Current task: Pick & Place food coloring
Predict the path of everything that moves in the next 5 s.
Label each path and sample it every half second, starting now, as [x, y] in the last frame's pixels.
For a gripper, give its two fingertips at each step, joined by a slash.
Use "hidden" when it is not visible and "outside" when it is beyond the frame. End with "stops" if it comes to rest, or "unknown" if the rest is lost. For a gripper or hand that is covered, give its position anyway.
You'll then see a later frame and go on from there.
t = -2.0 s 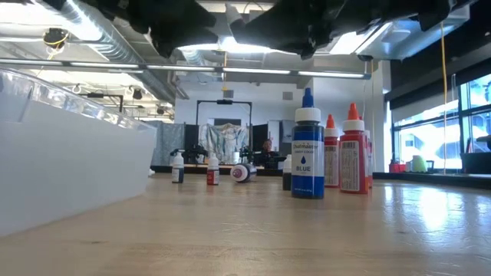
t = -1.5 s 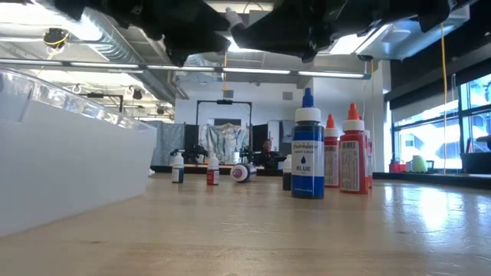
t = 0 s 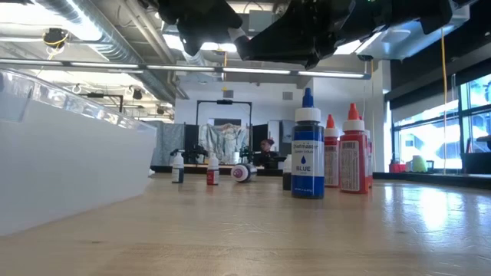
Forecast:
small pink food coloring bottle: [240, 41] [240, 42] [239, 44] [181, 66] [123, 88] [97, 117] hidden hidden hidden hidden hidden
robot's left gripper: [241, 41]/[239, 27] [240, 38]/[240, 31] [236, 42]/[235, 35] [176, 65]/[173, 58] [117, 83]/[113, 75] [101, 118]/[98, 114] [90, 152]/[87, 152] [83, 157]/[80, 157] [81, 157]/[78, 158] [82, 157]/[77, 158] [89, 135]/[84, 132]
robot's right gripper: [242, 52]/[244, 55] [242, 52]/[244, 56] [244, 53]/[248, 61] [289, 37]/[287, 50] [329, 13]/[320, 34] [330, 17]/[321, 38] stops

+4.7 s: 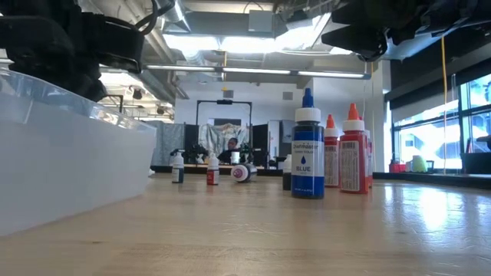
small black food coloring bottle: [178, 169] [178, 169] [178, 169] [178, 169] [178, 169] [178, 169] [178, 169] [178, 169] [178, 169] [178, 169] [159, 129]
robot's left gripper: [82, 157]/[75, 157] [115, 113]/[112, 109] [170, 99]/[173, 95] [180, 108]/[187, 104] [183, 123]/[190, 118] [177, 146]/[183, 143] [179, 150]/[185, 149] [175, 169]/[180, 170] [177, 168]/[181, 168] [178, 167]/[179, 168] [167, 124]/[167, 123]
robot's right gripper: [330, 18]/[321, 39] [330, 18]/[321, 39] [330, 18]/[321, 39] [331, 22]/[321, 42] [331, 24]/[321, 42] [331, 27]/[322, 45] [331, 29]/[322, 46] stops

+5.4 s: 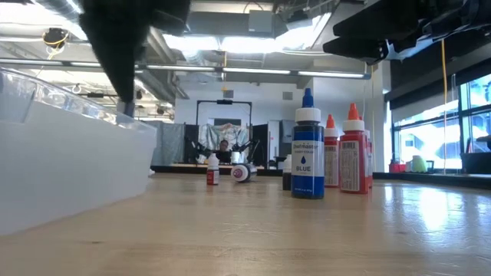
small black food coloring bottle: [126, 107] [113, 96] hidden hidden hidden hidden hidden hidden hidden hidden hidden
robot's left gripper: [128, 103]/[127, 101] [116, 94]/[116, 92] [104, 143]/[104, 145] [103, 160]/[103, 164] [104, 160]/[105, 164] [101, 155]/[101, 160] [143, 109]/[148, 109] [214, 99]/[221, 97] [223, 115]/[231, 114] [217, 140]/[232, 141] [216, 141]/[230, 142]

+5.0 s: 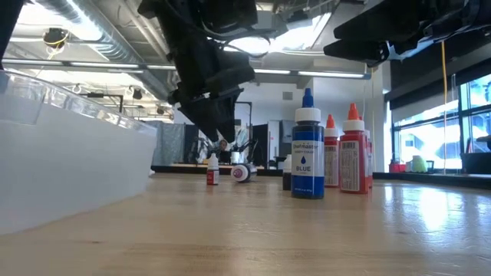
small red food coloring bottle: [213, 170] [213, 170] [213, 170] [196, 124] [159, 102] [119, 98] hidden hidden hidden hidden hidden
robot's left gripper: [216, 141]/[230, 142] [209, 163]/[221, 165] [212, 164]/[217, 166] [202, 134]/[205, 134] [147, 57]/[147, 51] [123, 103]/[124, 102] [124, 135]/[126, 136] [125, 154]/[127, 156] [130, 153]/[133, 156] stops

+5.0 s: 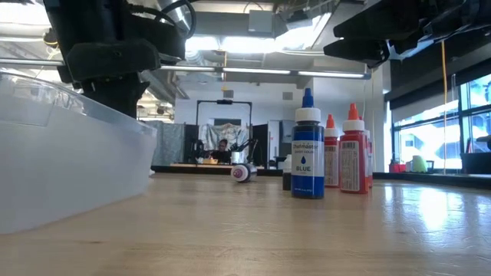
robot's left gripper: [130, 153]/[132, 156] [127, 154]/[130, 156] [126, 153]/[129, 158] [128, 146]/[132, 151] [141, 86]/[148, 85] [84, 93]/[95, 99] [62, 138]/[76, 142] [51, 155]/[66, 159] [64, 156]/[79, 159] [59, 158]/[73, 161] [65, 158]/[70, 159]

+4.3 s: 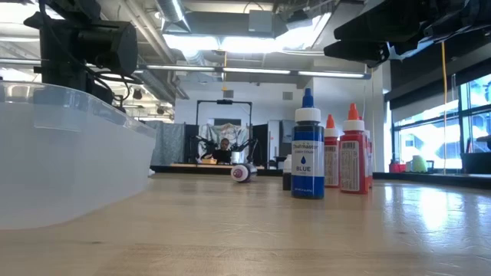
small light blue food coloring bottle: hidden hidden hidden [147, 49] [101, 73] hidden hidden hidden hidden hidden hidden
translucent plastic bin: [70, 153] [70, 153] [70, 153] [70, 153] [70, 153] [70, 153] [66, 154] [62, 154] stops
robot's left gripper: [61, 158]/[75, 160] [62, 159]/[70, 160] [67, 156]/[72, 157] [139, 86]/[141, 83] [115, 59]/[112, 53] [51, 122]/[48, 119] [36, 157]/[33, 158] [27, 157]/[23, 157] [26, 157]/[19, 158] [35, 132]/[29, 126] [148, 53]/[149, 41]

